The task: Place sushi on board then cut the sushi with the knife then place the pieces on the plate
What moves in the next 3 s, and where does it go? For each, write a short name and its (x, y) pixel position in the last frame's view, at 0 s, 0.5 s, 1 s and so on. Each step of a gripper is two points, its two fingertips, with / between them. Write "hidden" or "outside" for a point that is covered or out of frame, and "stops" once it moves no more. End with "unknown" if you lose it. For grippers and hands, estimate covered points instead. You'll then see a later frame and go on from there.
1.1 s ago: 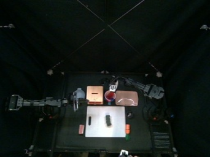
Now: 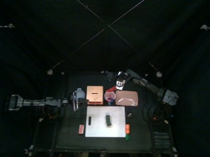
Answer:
red plastic knife: (113, 89) (115, 94) (115, 106) (114, 112) (113, 111) (112, 111) (111, 111)
left gripper: (89, 101)/(89, 100) (89, 102)/(89, 101) (91, 106)/(91, 105) (94, 114)/(94, 109) (98, 115)/(98, 109) (101, 114)/(101, 109) (103, 114)/(102, 108)
right gripper: (117, 89)/(116, 87) (120, 94)/(119, 93) (121, 106)/(121, 105) (120, 113)/(120, 111) (118, 112)/(118, 110) (117, 112)/(117, 110) (116, 112)/(116, 110)

